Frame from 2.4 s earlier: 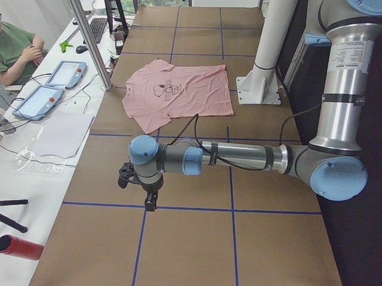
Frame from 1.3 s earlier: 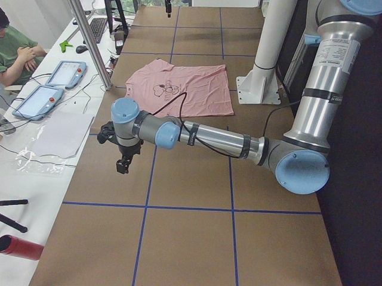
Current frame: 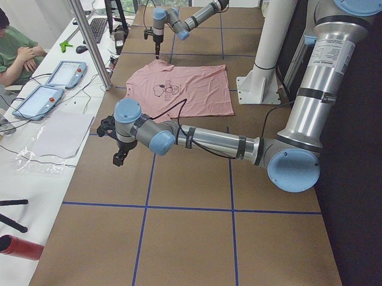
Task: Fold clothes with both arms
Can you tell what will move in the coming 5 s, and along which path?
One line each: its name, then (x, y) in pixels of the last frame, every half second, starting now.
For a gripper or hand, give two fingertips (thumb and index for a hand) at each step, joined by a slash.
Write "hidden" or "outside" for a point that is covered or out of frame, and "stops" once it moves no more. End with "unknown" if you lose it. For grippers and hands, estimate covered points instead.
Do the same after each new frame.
robot's left gripper: (121, 163)/(132, 147) (121, 163)/(132, 147) (121, 163)/(132, 147) (121, 163)/(132, 147) (121, 163)/(132, 147) (120, 165)/(131, 149) (120, 165)/(131, 149) (121, 156)/(131, 140) (135, 135)/(139, 122) (145, 131)/(147, 120) (146, 136)/(149, 125)
robot's right gripper: (157, 59)/(157, 52) (157, 62)/(158, 56) (158, 62)/(158, 58) (158, 62)/(157, 60) (155, 61)/(155, 61) (154, 67)/(154, 67) (151, 73)/(151, 73) (152, 75)/(152, 71) (157, 69)/(159, 62) (157, 54)/(158, 48) (156, 51)/(158, 44)

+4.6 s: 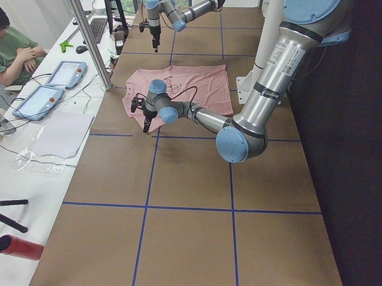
human hand on the left: (30, 48)/(35, 55) (32, 50)/(36, 57) (30, 40)/(36, 44) (23, 33)/(28, 35) (15, 28)/(19, 29) (15, 29)/(18, 30) stops
human hand on the right: (24, 64)/(27, 71) (26, 65)/(28, 71) (22, 63)/(24, 70) (17, 58)/(16, 63) (12, 53)/(8, 56) (11, 54)/(7, 58) (10, 56)/(6, 60) (10, 57)/(5, 62) stops
robot's left gripper: (145, 132)/(148, 121) (147, 136)/(149, 126) (147, 136)/(149, 129) (148, 131)/(148, 130) (152, 106)/(152, 106) (154, 97)/(154, 97) (156, 94)/(155, 86) (169, 93)/(168, 81) (184, 95)/(184, 83) (187, 96)/(187, 83) (187, 95)/(188, 83)
robot's right gripper: (156, 53)/(158, 46) (156, 51)/(158, 44) (156, 51)/(158, 44) (156, 51)/(158, 44) (157, 51)/(158, 45) (157, 51)/(159, 45) (158, 52)/(160, 46) (176, 53)/(178, 48) (203, 59)/(205, 53) (218, 66)/(220, 60) (221, 69)/(222, 63)

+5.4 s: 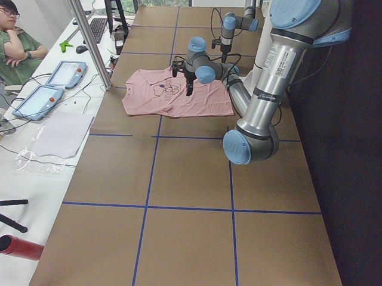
human hand on the left: (13, 30)/(17, 32) (13, 28)/(18, 29) (13, 26)/(18, 27) (13, 25)/(18, 26) stops
robot's left gripper: (187, 96)/(188, 83) (187, 96)/(188, 83) (188, 96)/(188, 83) (198, 98)/(196, 86) (224, 107)/(218, 97) (232, 115)/(226, 106) (233, 116)/(227, 108) (232, 116)/(229, 111) (232, 114)/(232, 114) (233, 108)/(233, 107) (237, 98)/(237, 97)
robot's right gripper: (222, 69)/(223, 63) (223, 69)/(223, 65) (224, 68)/(224, 67) (222, 66)/(222, 66) (220, 64)/(220, 64) (219, 64)/(219, 64) (219, 64)/(219, 64) (219, 63)/(219, 63) (219, 63)/(219, 63) (219, 61)/(219, 61) (225, 54)/(225, 54)

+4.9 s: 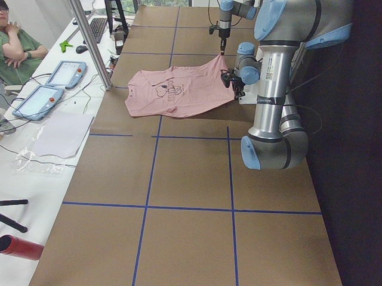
pink T-shirt: (181, 90) (183, 91) (184, 91) (184, 92) (179, 91) (174, 92) (173, 93) (172, 94) stops
robot's left gripper: (235, 100)/(235, 100) (248, 89)/(248, 89) (242, 86)/(242, 86) (210, 90)/(210, 89) (179, 100)/(179, 100) (154, 112)/(154, 112) (148, 119)/(148, 119) (148, 115)/(147, 114) (148, 116)/(147, 112) (148, 116)/(147, 104) (149, 109)/(148, 97)
robot's right gripper: (222, 56)/(222, 56) (234, 49)/(234, 49) (226, 49)/(226, 49) (192, 52)/(192, 52) (166, 55)/(166, 55) (156, 61)/(156, 61) (155, 62)/(155, 62) (154, 62)/(154, 62) (155, 64)/(155, 62) (164, 65)/(165, 59) (182, 68)/(184, 61)

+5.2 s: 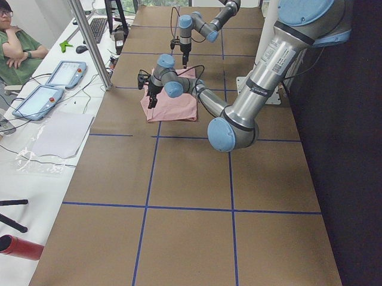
pink T-shirt: (171, 95) (171, 95) (171, 95) (171, 95) (177, 90) (194, 80) (201, 76) stops
robot's left gripper: (149, 109)/(148, 97) (151, 105)/(150, 94) (152, 105)/(151, 93) (152, 105)/(151, 93) (152, 104)/(151, 92) (152, 103)/(151, 91) (158, 100)/(157, 88) (191, 99)/(187, 88) (216, 101)/(209, 93) (215, 103)/(208, 95) (212, 104)/(208, 99)
robot's right gripper: (185, 69)/(186, 62) (189, 71)/(190, 64) (191, 72)/(191, 67) (191, 70)/(191, 70) (198, 64)/(198, 64) (223, 57)/(223, 57) (239, 60)/(239, 58) (223, 57)/(223, 52) (209, 51)/(210, 46) stops

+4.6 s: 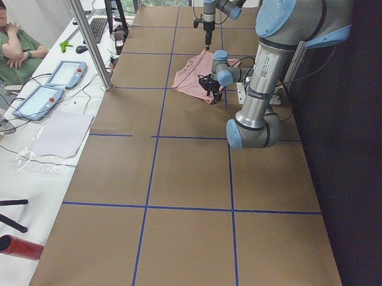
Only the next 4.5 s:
pink T-shirt: (204, 76) (202, 77) (201, 79) (199, 80) (191, 83) (182, 87) (177, 89) stops
robot's left gripper: (214, 104)/(208, 96) (212, 104)/(208, 100) (204, 101)/(203, 101) (184, 101)/(184, 100) (156, 102)/(156, 102) (141, 98)/(141, 97) (138, 100)/(138, 93) (157, 103)/(155, 91) (194, 104)/(187, 93) (216, 106)/(207, 98)

